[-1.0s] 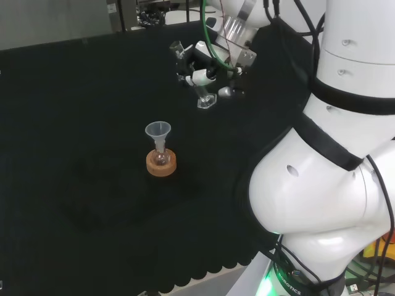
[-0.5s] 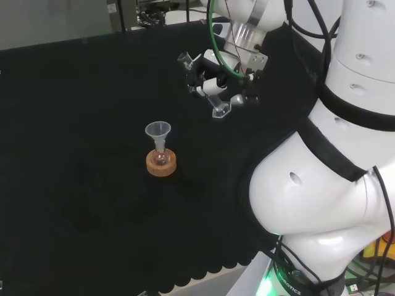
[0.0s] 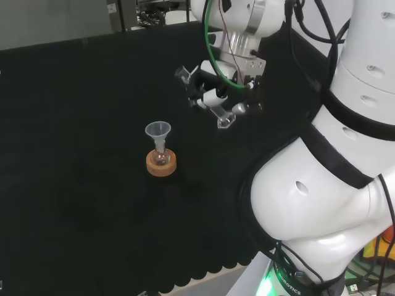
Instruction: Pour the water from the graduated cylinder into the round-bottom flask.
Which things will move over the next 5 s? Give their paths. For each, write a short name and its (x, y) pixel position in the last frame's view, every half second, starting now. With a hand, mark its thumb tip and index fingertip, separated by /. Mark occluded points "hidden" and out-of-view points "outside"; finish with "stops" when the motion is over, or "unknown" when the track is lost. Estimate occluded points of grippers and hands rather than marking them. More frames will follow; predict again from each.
clear graduated cylinder: (204, 97) (214, 113) (209, 116) (202, 117) (188, 96) (189, 109) (198, 116) (201, 118) (199, 117) (199, 113) hidden
black and white robot hand: (194, 100)/(192, 83) (205, 118)/(201, 100) (201, 122)/(194, 105) (195, 124)/(187, 107) (181, 105)/(173, 87) (184, 118)/(173, 102) (193, 126)/(182, 110) (196, 129)/(184, 113) (195, 128)/(182, 113) stops

